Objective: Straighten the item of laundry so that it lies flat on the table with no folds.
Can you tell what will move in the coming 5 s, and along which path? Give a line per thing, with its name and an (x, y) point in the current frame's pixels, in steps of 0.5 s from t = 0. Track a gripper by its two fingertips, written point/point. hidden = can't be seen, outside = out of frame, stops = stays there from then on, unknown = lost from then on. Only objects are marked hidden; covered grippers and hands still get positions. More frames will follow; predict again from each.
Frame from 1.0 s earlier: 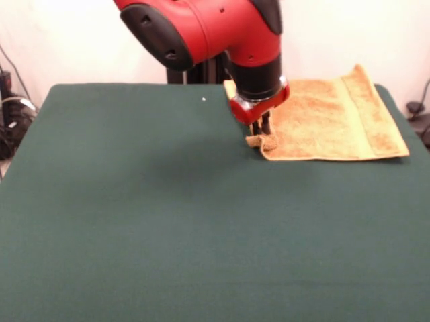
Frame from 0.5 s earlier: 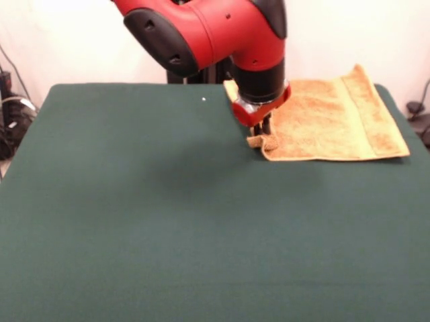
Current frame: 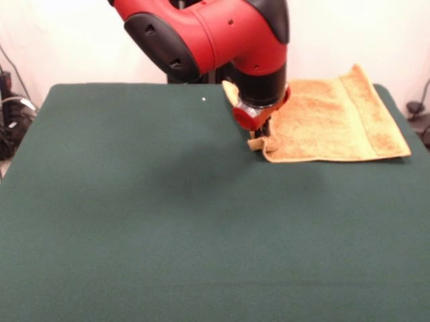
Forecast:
orange towel: (317, 119) (316, 120) (316, 121) (312, 124) (306, 132) (301, 142) (297, 153) (295, 161) stops
gripper: (265, 142)/(265, 142) (264, 145)/(264, 145) (265, 147)/(265, 147) (266, 158)/(266, 158) (267, 174)/(267, 174) (267, 193)/(267, 193) (263, 206)/(263, 206) (262, 219)/(262, 219) (262, 219)/(262, 219) (267, 212)/(262, 224) (269, 207)/(260, 229)

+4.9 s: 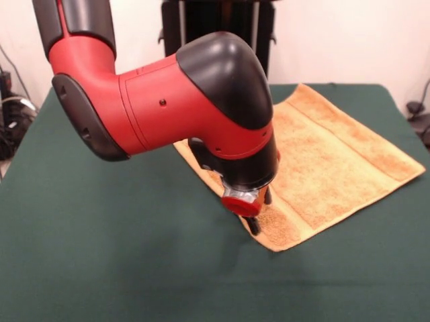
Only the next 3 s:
gripper: (269, 207)/(260, 229) (258, 199)/(249, 221) (224, 165)/(214, 185) (215, 124)/(205, 142) (216, 79)/(204, 93) (208, 12)/(190, 23) outside

